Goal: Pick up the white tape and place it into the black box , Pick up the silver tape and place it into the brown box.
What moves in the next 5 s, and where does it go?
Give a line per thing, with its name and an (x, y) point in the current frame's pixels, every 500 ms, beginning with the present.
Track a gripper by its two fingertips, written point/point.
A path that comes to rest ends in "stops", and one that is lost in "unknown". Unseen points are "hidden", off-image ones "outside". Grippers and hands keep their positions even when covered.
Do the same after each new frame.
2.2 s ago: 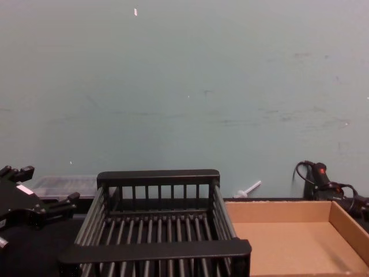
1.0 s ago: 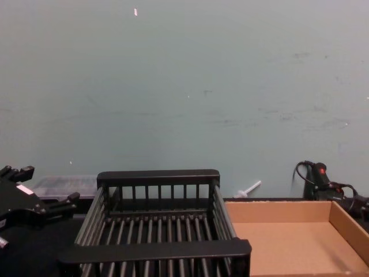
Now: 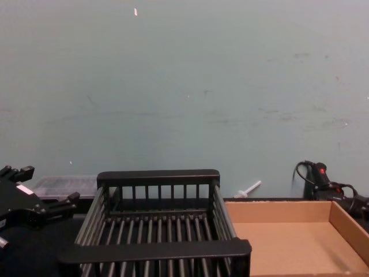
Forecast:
robot's right gripper: (358, 195)/outside (357, 197)/outside (349, 216)/outside (344, 262)/outside outside outside outside outside outside outside outside

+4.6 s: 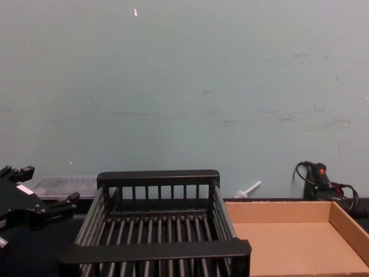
white tape roll: hidden hidden hidden (348, 238) (314, 193) (260, 167) (202, 163) (174, 184) (171, 191) (172, 205) (174, 221)
robot's right gripper: outside outside outside (367, 215)/outside (335, 170)/(339, 169) (280, 145)/(284, 143) (217, 140)/(220, 137) (187, 159)/(190, 156) (186, 165)/(190, 162) (178, 168)/(193, 157) (170, 173)/(201, 152)

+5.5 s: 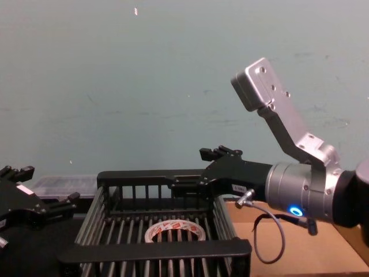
robot's right gripper: (169, 174)/(202, 151) (191, 167)/(223, 145) (236, 165)/(270, 144) (280, 197)/(316, 176) (279, 263)/(314, 237) outside outside outside outside outside outside

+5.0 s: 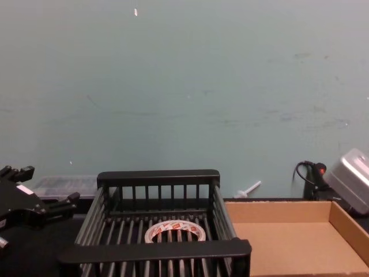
silver tape roll: hidden hidden hidden (314, 259) (317, 214) (300, 190) (283, 201) (281, 215) (283, 234) stops
robot's right gripper: outside outside outside (320, 247)/(326, 242) (325, 191)/(331, 187) (303, 170)/(310, 169) (288, 192)/(295, 190) (288, 197)/(294, 195) (280, 198)/(299, 193) (273, 200)/(307, 192) (273, 200)/(307, 191)

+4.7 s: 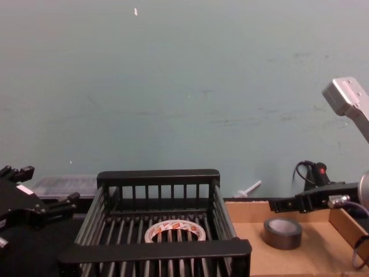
robot's right gripper: (273, 200)/(307, 191) (274, 195)/(309, 186) (287, 171)/(325, 161) (299, 182)/(340, 172) (298, 203)/(339, 192) stops

